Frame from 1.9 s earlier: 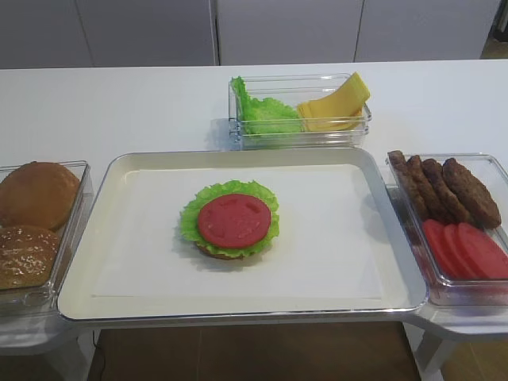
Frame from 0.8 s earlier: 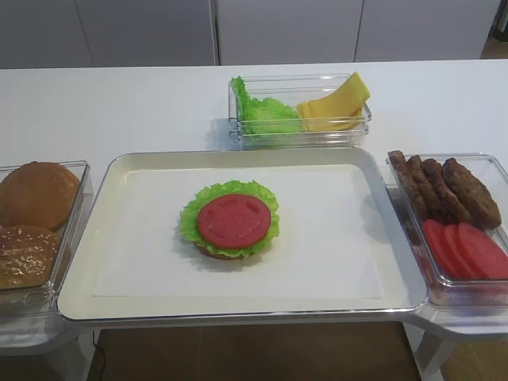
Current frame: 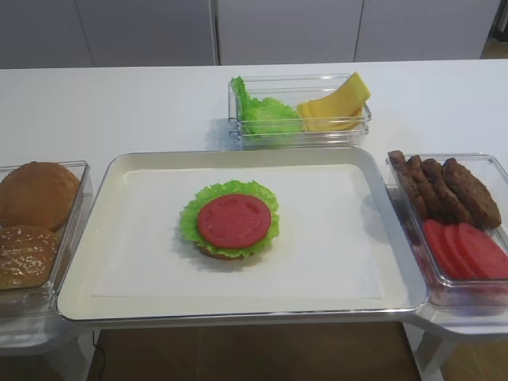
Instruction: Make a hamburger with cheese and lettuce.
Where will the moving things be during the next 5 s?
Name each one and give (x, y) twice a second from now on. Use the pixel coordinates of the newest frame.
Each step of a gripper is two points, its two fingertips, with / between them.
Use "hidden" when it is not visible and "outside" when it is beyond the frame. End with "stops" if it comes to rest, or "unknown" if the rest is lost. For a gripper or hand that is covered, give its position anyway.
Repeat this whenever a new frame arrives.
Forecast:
robot's right gripper: outside outside outside (424, 96)/(473, 91) (376, 146)/(419, 136) (380, 170)/(416, 159) (383, 168)/(414, 157) (386, 164)/(410, 156) (385, 169)/(408, 162) (392, 167)/(405, 163) (395, 161)/(408, 157)

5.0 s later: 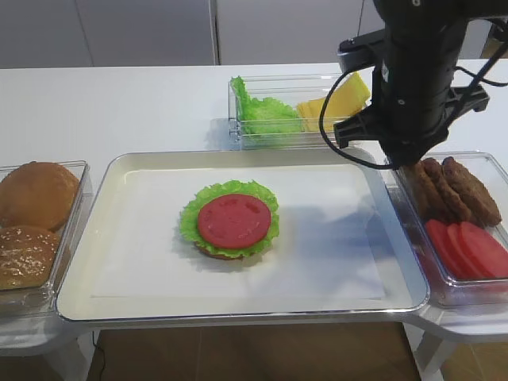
brown meat patty: (412, 182) (424, 147) (409, 103) (300, 125) (248, 160) (262, 164) (277, 168) (263, 176) (253, 183) (254, 185) (254, 187)
robot's right gripper: (395, 161)/(408, 157) (411, 131)/(426, 127) (391, 70)/(407, 65) (280, 98)/(294, 92) (221, 139)/(232, 131) (227, 155)/(239, 146) (252, 151)/(264, 142) (240, 172)/(251, 163) (227, 174)/(238, 165) stops

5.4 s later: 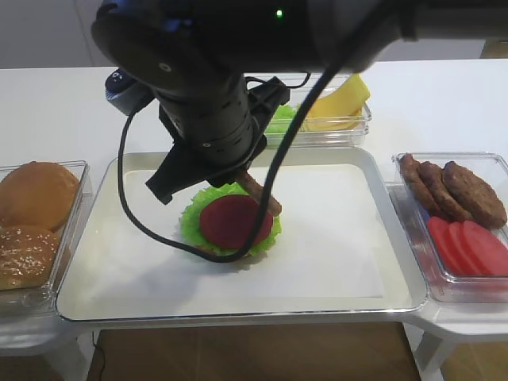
brown meat patty: (254, 189) (251, 192) (249, 196) (236, 214) stops
robot's right gripper: (227, 174)/(237, 165) (224, 177)/(239, 164) (218, 183)/(233, 170) (206, 192)/(237, 165) (200, 199)/(234, 172) (282, 118)/(320, 106) (417, 79)/(463, 77) outside outside outside outside

